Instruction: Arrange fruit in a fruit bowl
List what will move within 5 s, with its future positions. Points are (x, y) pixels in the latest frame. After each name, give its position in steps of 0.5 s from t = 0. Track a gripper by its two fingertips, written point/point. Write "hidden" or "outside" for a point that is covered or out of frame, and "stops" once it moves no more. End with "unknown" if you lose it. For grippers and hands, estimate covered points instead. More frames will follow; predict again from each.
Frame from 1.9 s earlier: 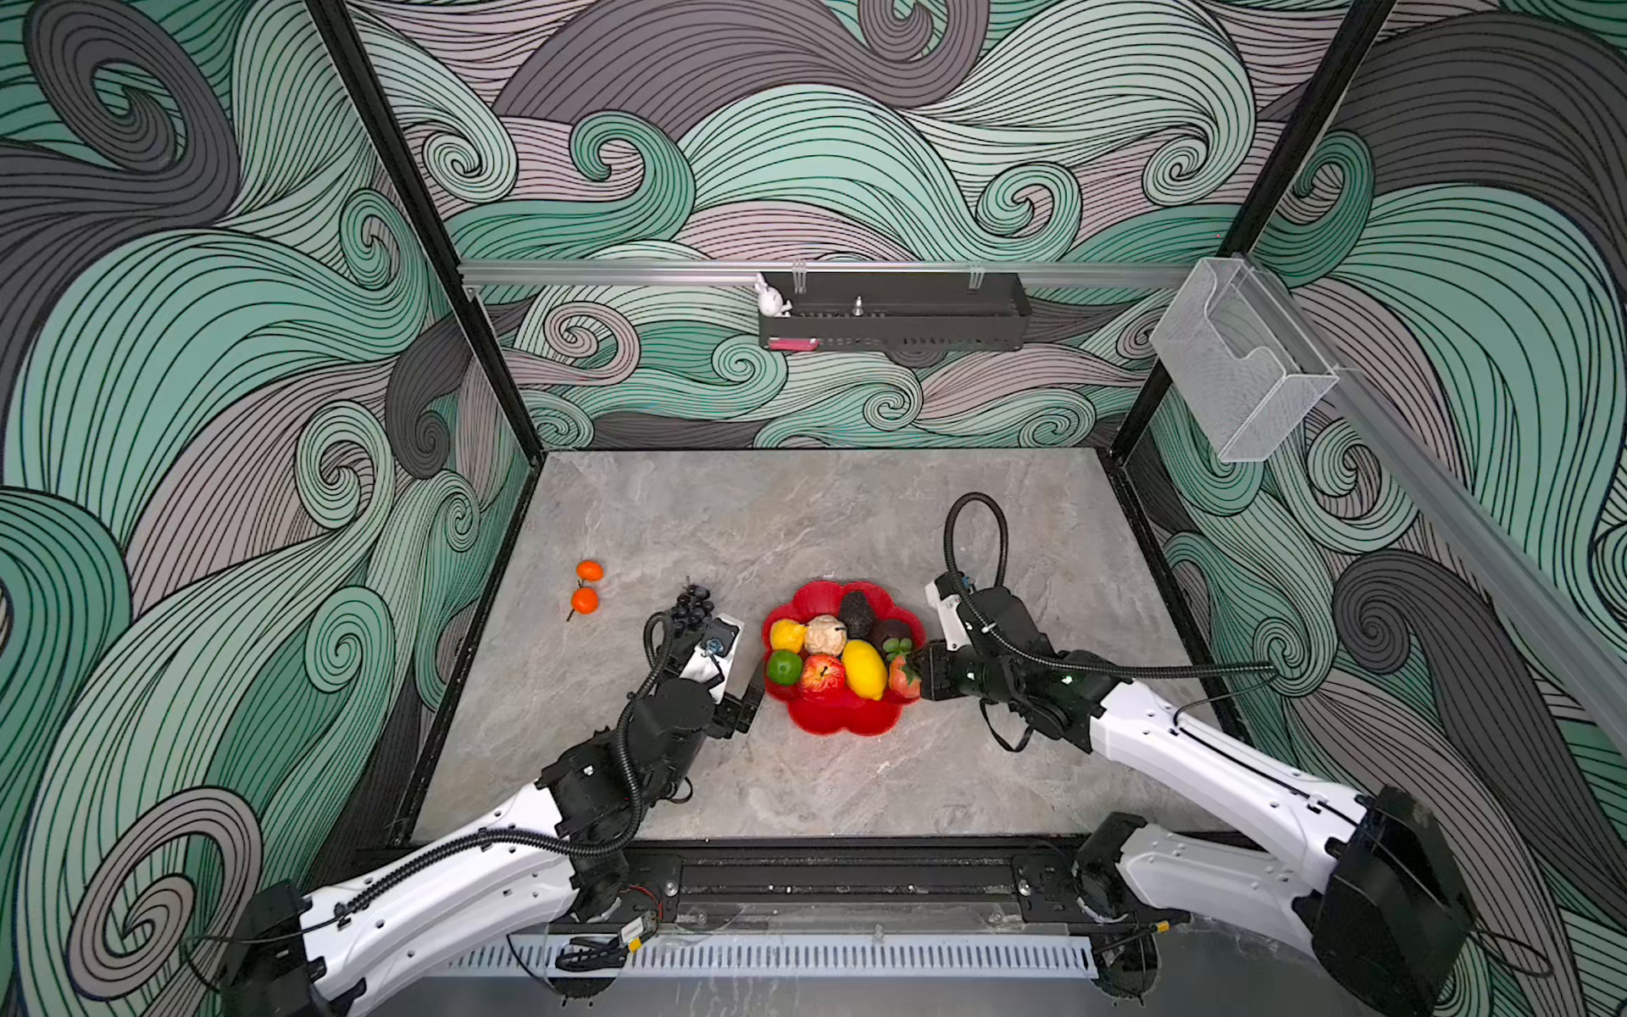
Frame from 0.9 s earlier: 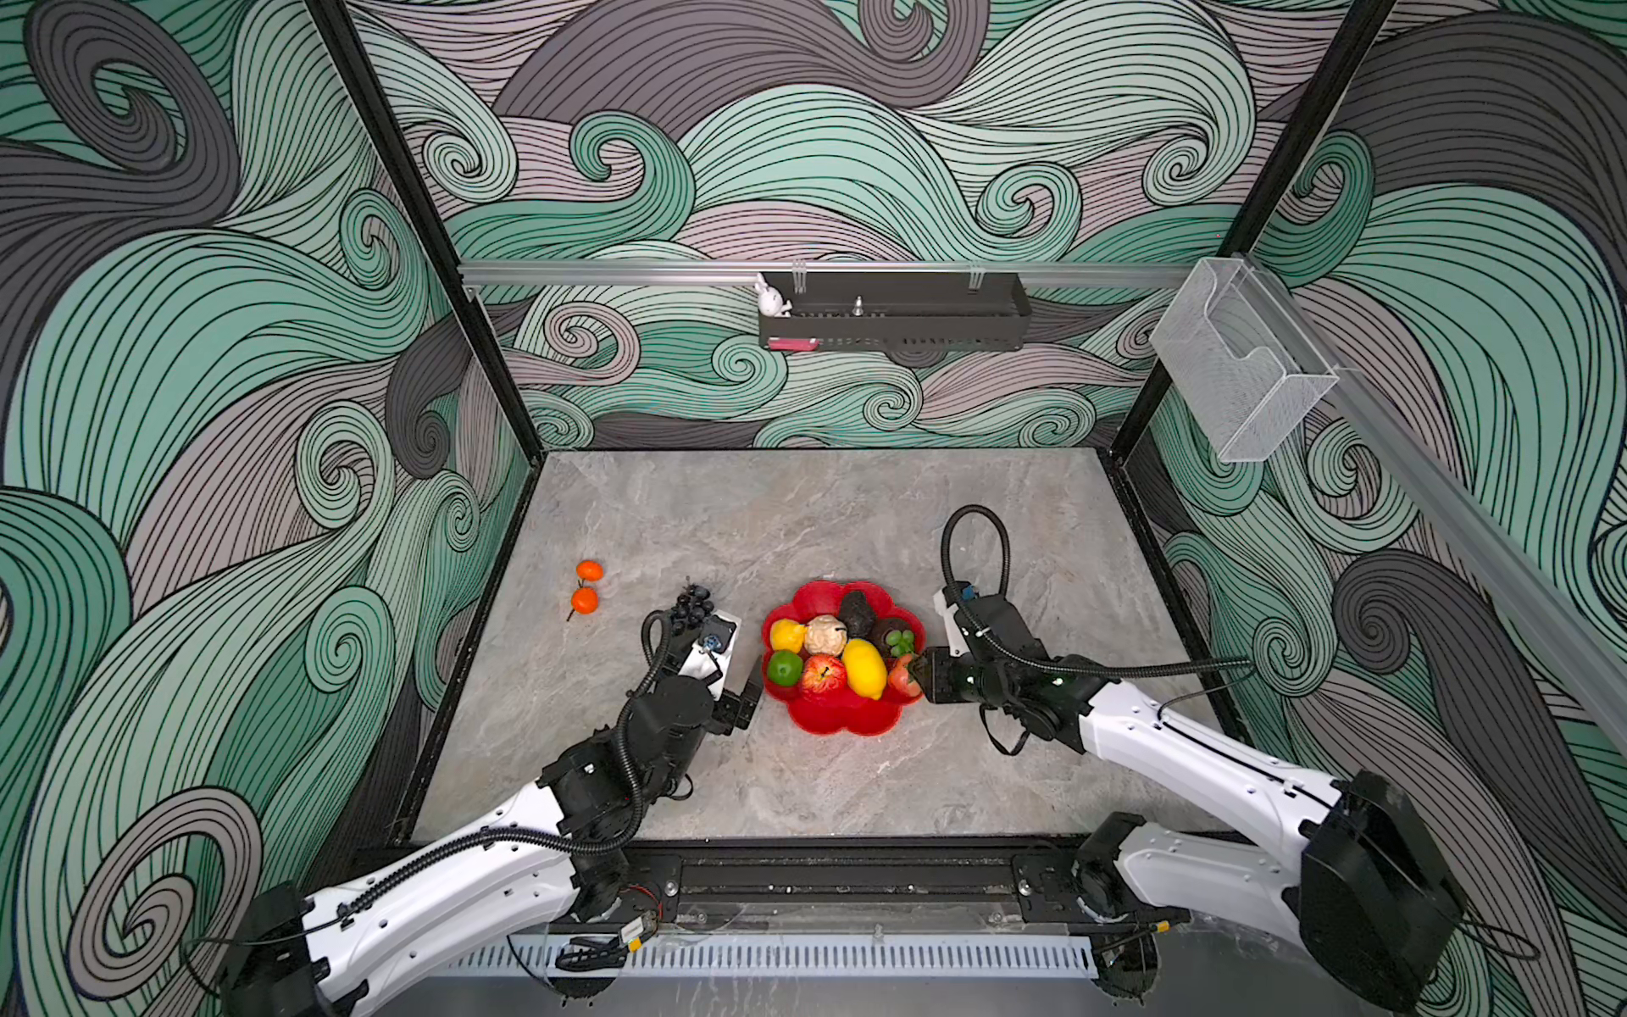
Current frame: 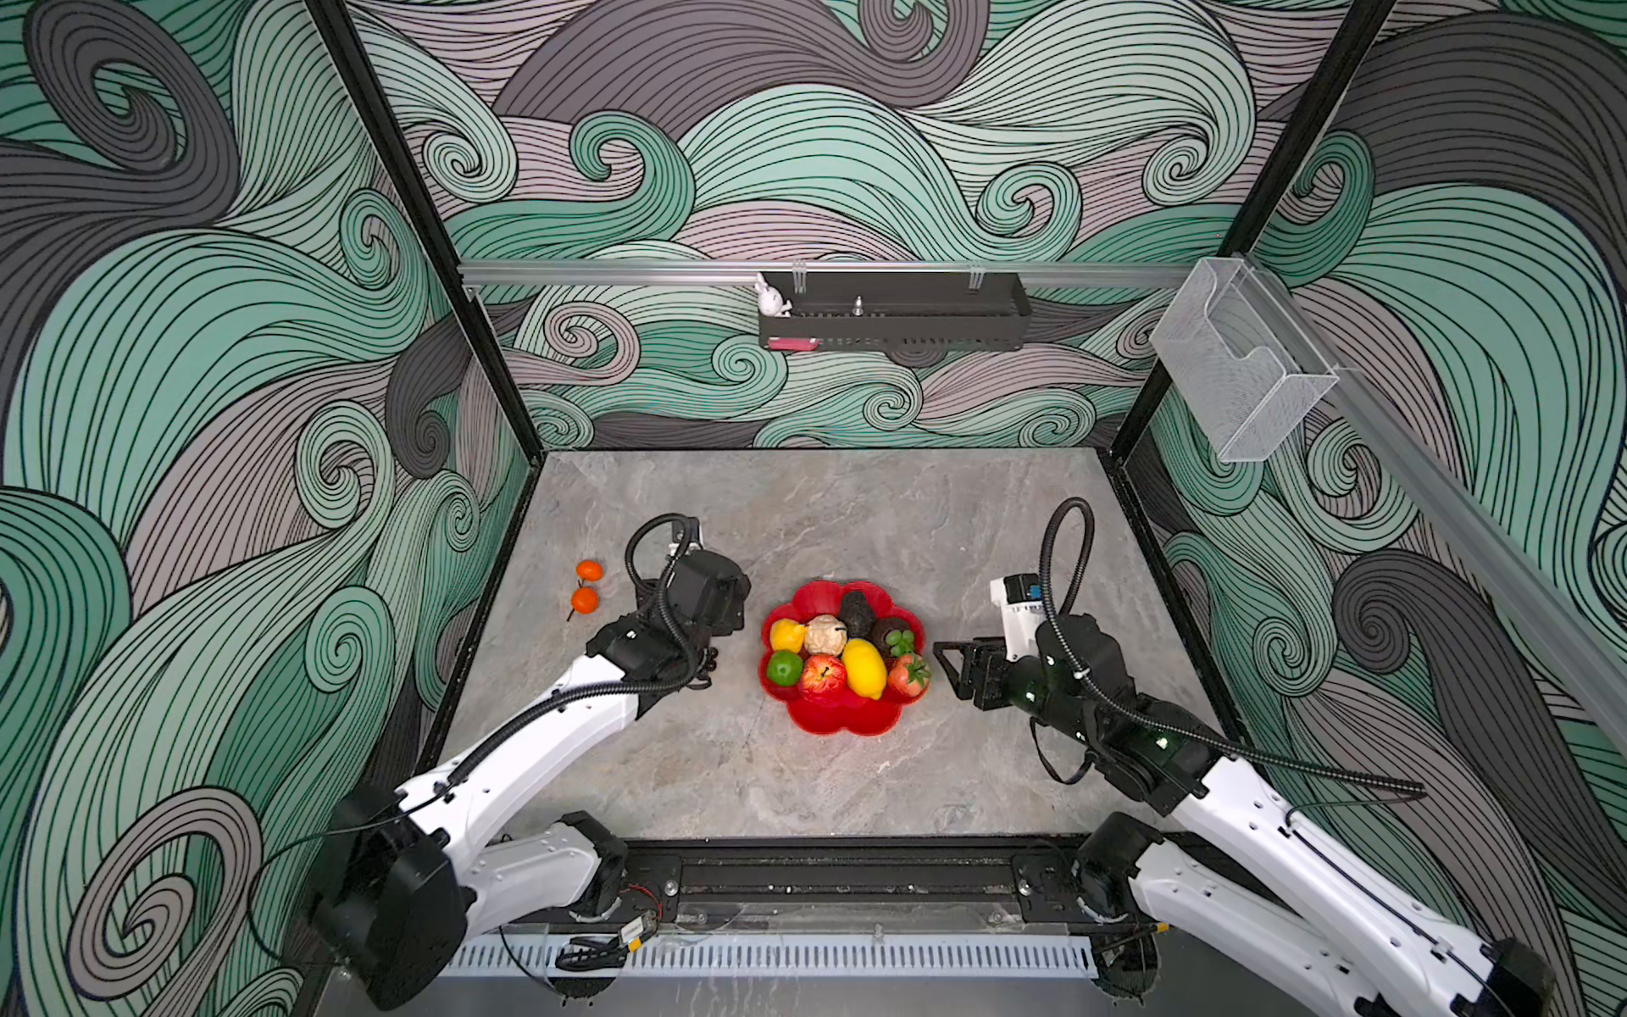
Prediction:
pair of small oranges on a stem: (585, 587) hidden hidden hidden hidden hidden (780, 542) (852, 611) (867, 608) hidden hidden
robot's left gripper: (665, 585)/(726, 582) (560, 614)/(610, 591) (562, 623)/(601, 602) (575, 613)/(609, 596) (581, 611)/(603, 600) (616, 585)/(637, 575) (729, 559)/(751, 554) (824, 624)/(845, 636) (829, 611)/(848, 627) (848, 578)/(862, 599) (860, 573)/(869, 596)

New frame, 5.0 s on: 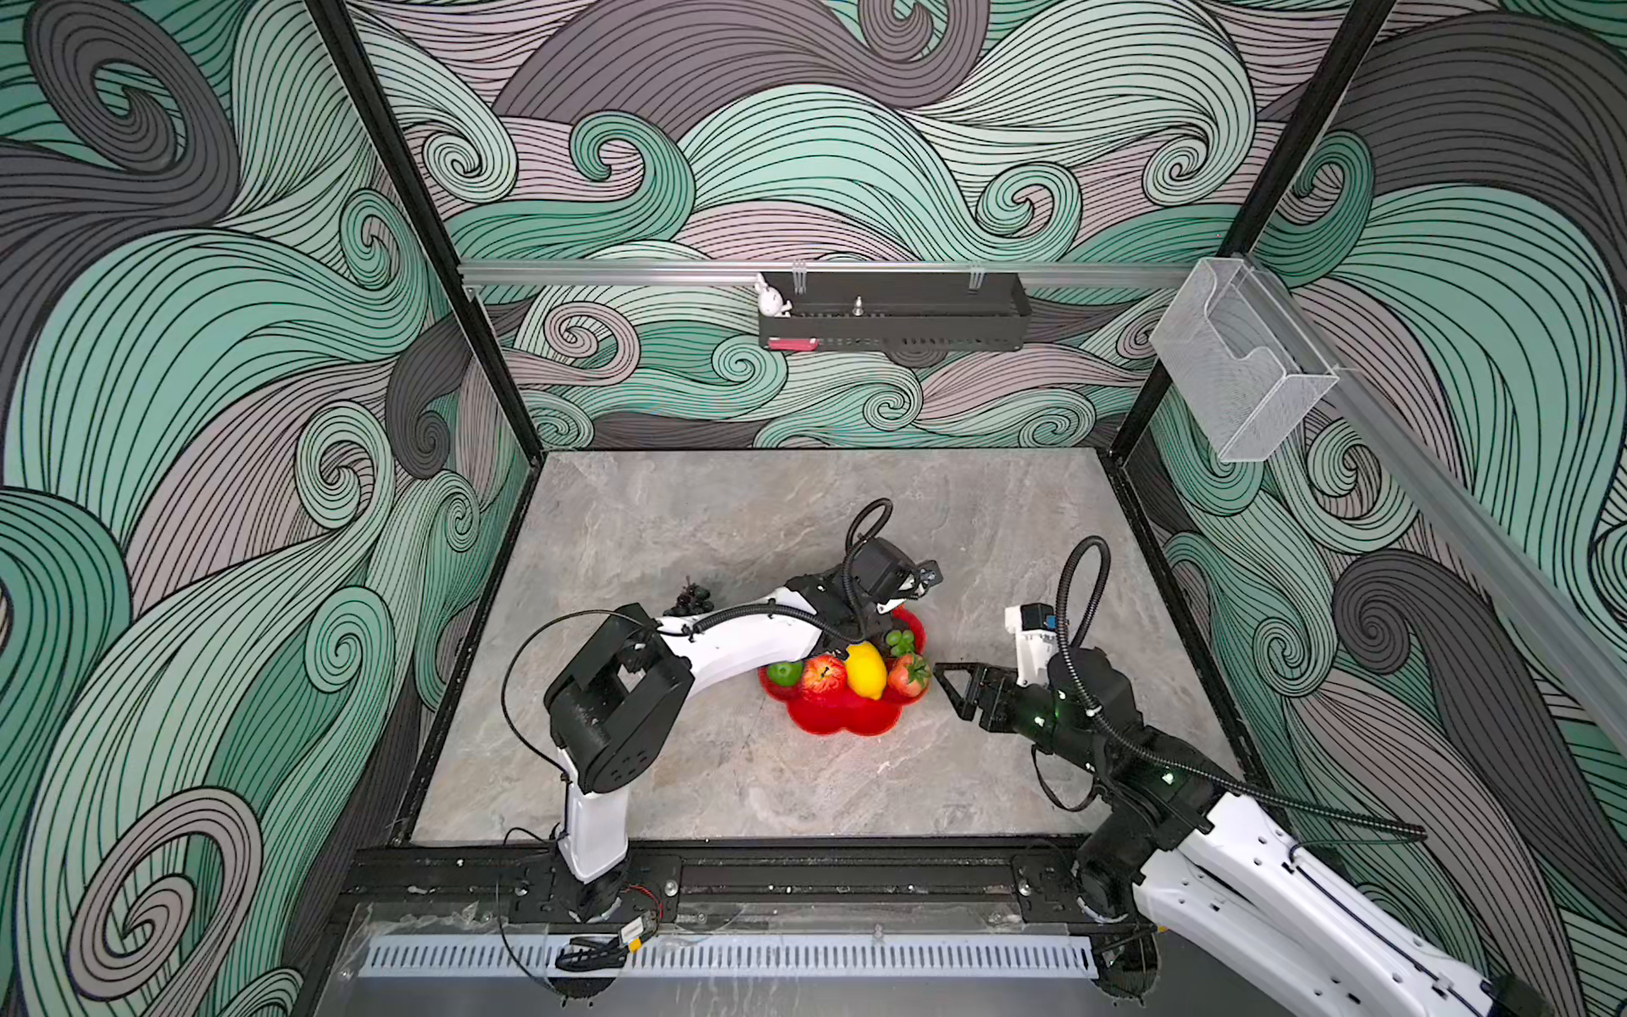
robot's left gripper: (860, 573)/(869, 596) (841, 580)/(848, 606) (839, 567)/(850, 599) (806, 535)/(828, 560) (807, 549)/(840, 567) (800, 575)/(840, 587) (665, 582)/(719, 579) (674, 565)/(694, 561) (682, 575)/(696, 573) stops

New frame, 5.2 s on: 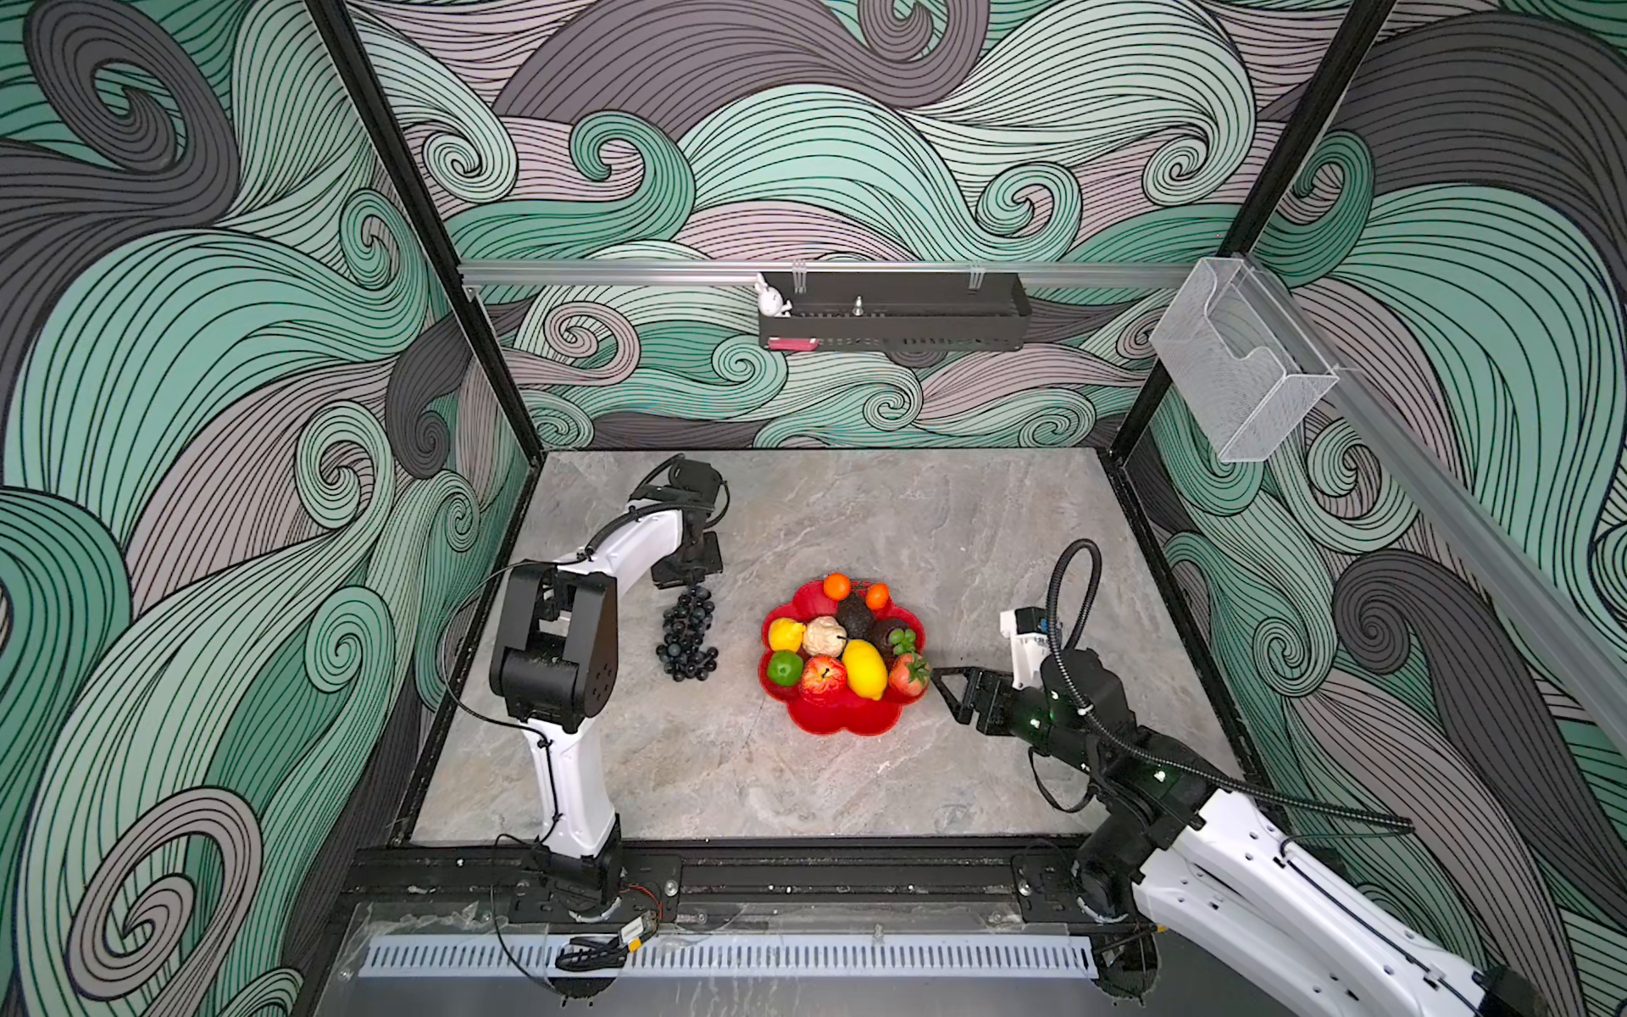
bunch of dark grapes: (686, 633) (684, 628) (697, 634) (740, 676) (783, 664) (816, 671) (813, 676) (831, 693) (846, 701) stops
robot's left gripper: (688, 578)/(689, 578) (680, 575)/(681, 575) (686, 579)/(687, 579) (736, 612)/(737, 612) (789, 626)/(790, 626) (815, 637)/(816, 638) (818, 645)/(819, 645) (846, 665)/(848, 666) (879, 667)/(879, 668) (891, 674)/(891, 674) (899, 669)/(902, 671)

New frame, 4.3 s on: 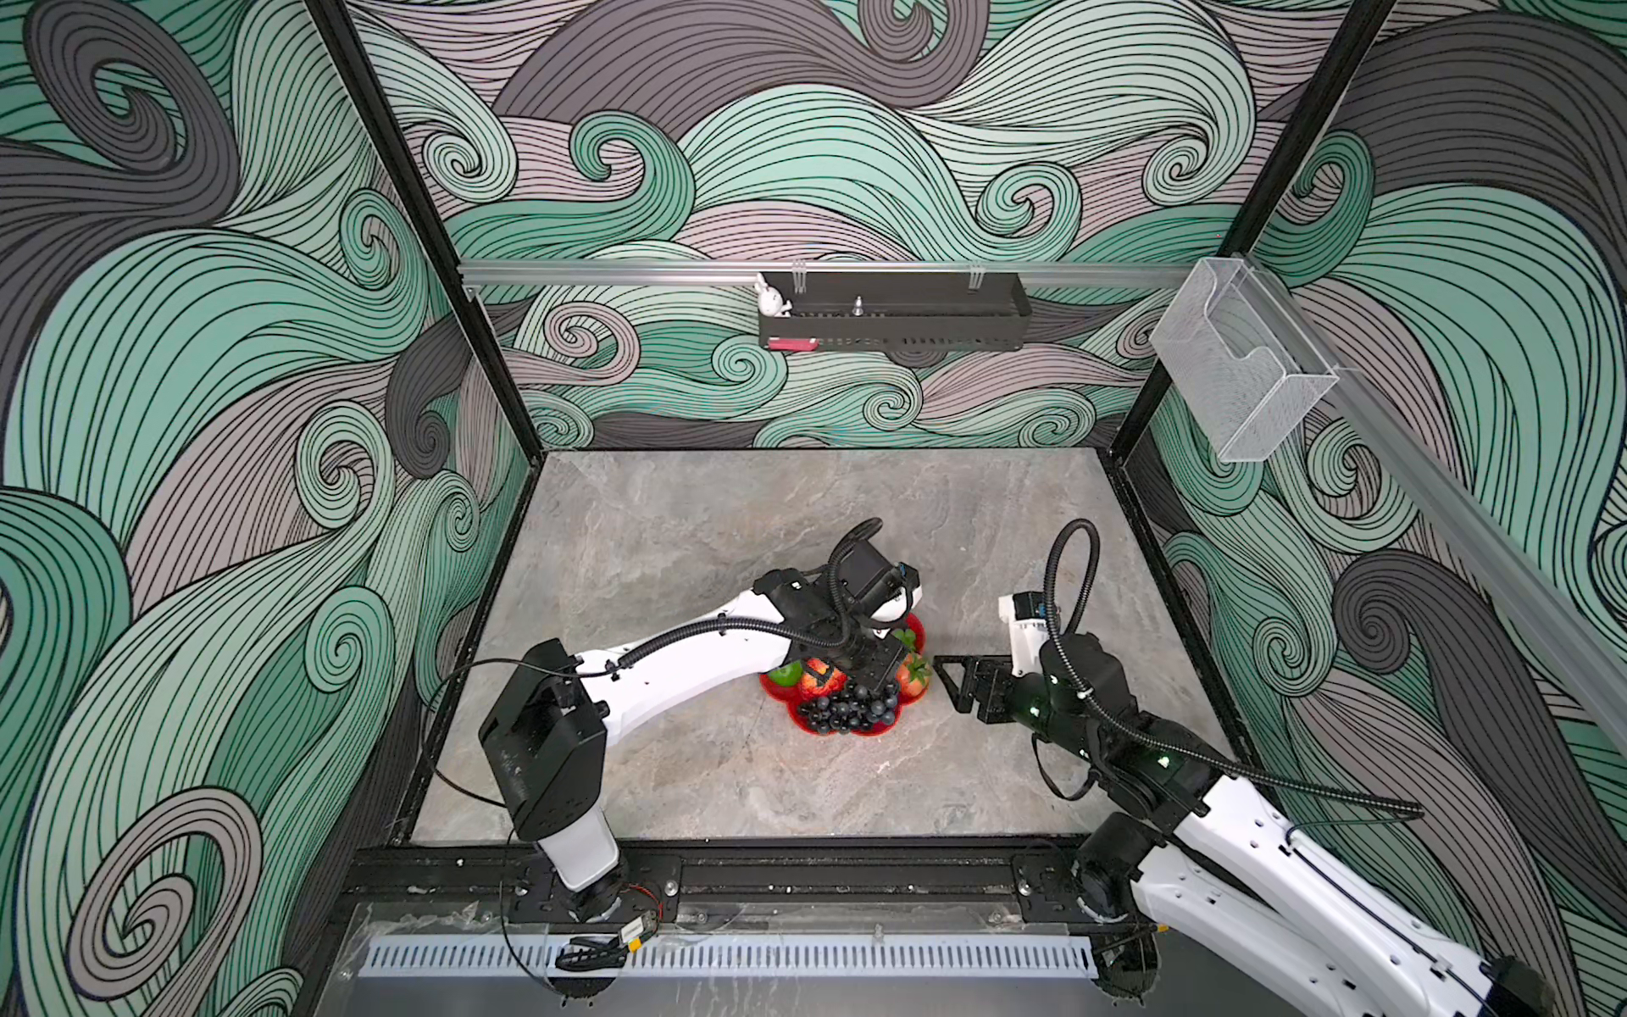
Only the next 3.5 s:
robot's left gripper: (890, 669)/(890, 670) (899, 669)/(900, 670) (889, 660)/(905, 670) (827, 617)/(864, 639) (627, 568)/(698, 559) (536, 615)/(600, 588) (543, 620)/(602, 594) (584, 597)/(643, 586)
robot's right gripper: (935, 661)/(978, 661) (936, 664)/(979, 664) (937, 663)/(981, 663) (947, 654)/(995, 652) (982, 606)/(1052, 606) (999, 590)/(1069, 592) (1003, 585)/(1068, 584) (1019, 582)/(1082, 587)

